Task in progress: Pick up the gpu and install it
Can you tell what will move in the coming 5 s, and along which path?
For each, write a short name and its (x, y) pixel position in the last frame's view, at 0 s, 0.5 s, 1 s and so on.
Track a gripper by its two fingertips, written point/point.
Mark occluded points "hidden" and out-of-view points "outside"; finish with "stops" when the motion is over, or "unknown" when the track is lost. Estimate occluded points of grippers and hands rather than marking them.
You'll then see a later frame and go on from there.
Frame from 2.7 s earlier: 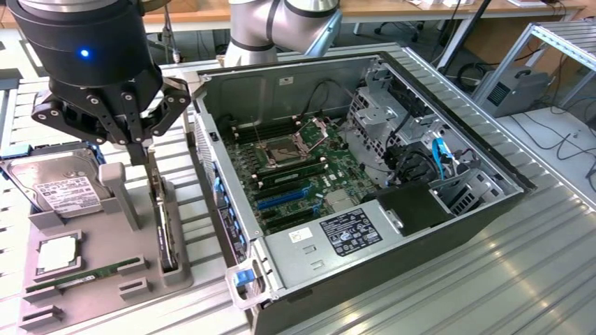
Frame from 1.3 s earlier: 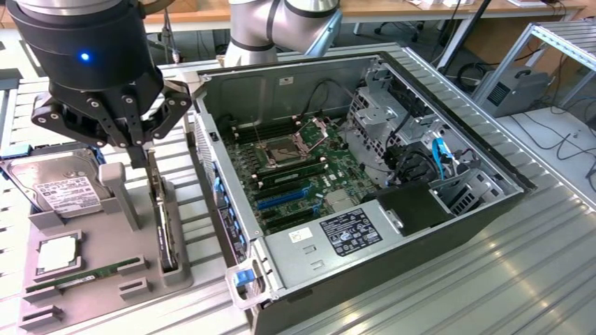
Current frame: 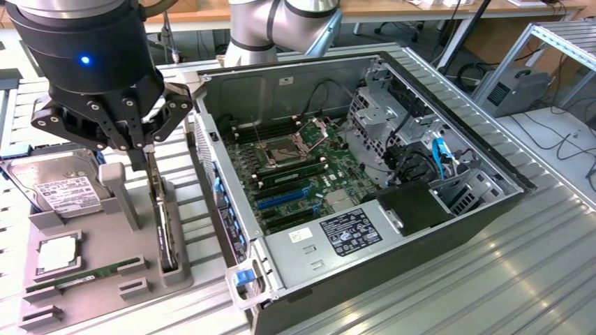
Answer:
gripper: (143, 164)/(143, 164) (144, 165)/(143, 165) (144, 166)/(143, 166) (144, 168)/(144, 168) (144, 169)/(144, 169) (145, 171)/(144, 171) (145, 173)/(145, 173) (146, 176)/(145, 176) stops

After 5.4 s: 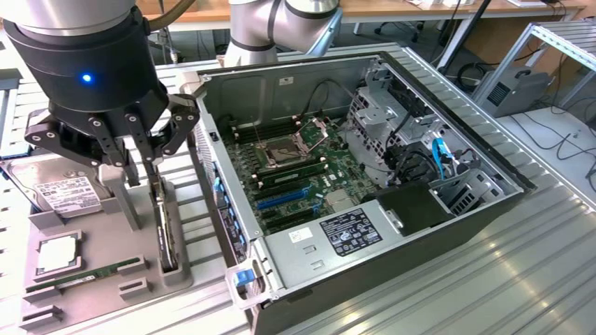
gripper: (147, 177)/(145, 178) (159, 175)/(132, 180) (165, 173)/(126, 181) stops

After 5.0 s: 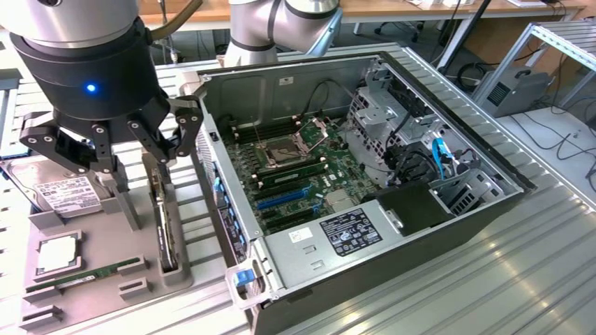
gripper: (166, 177)/(128, 185) (166, 178)/(128, 186) (167, 179)/(129, 187) (167, 180)/(129, 187) (167, 181)/(129, 189) (168, 183)/(130, 190) (168, 183)/(130, 191) (168, 186)/(131, 193) (169, 187)/(132, 194) (171, 193)/(135, 201) (171, 194)/(135, 201)

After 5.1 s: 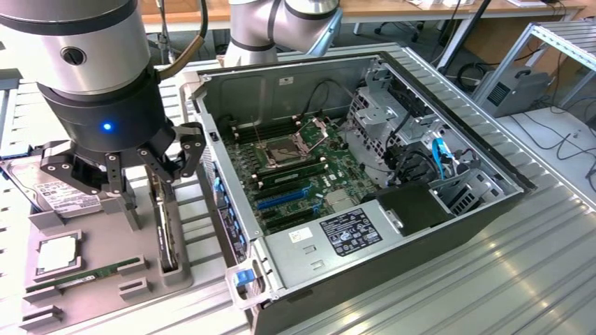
gripper: (171, 194)/(135, 202) (171, 195)/(136, 203) (171, 197)/(136, 204) (174, 206)/(140, 213) (174, 206)/(141, 214) (174, 207)/(141, 214) (175, 208)/(141, 215) (175, 208)/(141, 216) (174, 206)/(141, 213) (173, 202)/(140, 209) (172, 198)/(140, 206)

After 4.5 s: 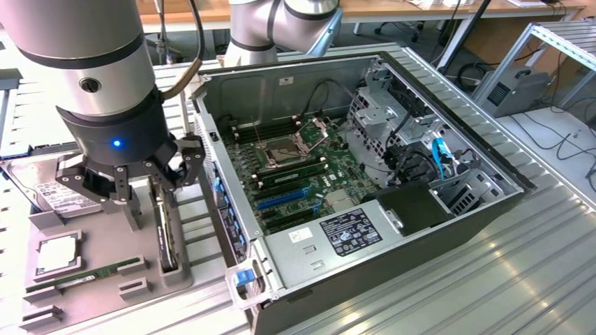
gripper: (173, 202)/(140, 209) (172, 198)/(140, 206) (172, 197)/(139, 204) (171, 195)/(139, 202) (171, 193)/(139, 200) (171, 192)/(138, 199) (170, 189)/(138, 196) stops

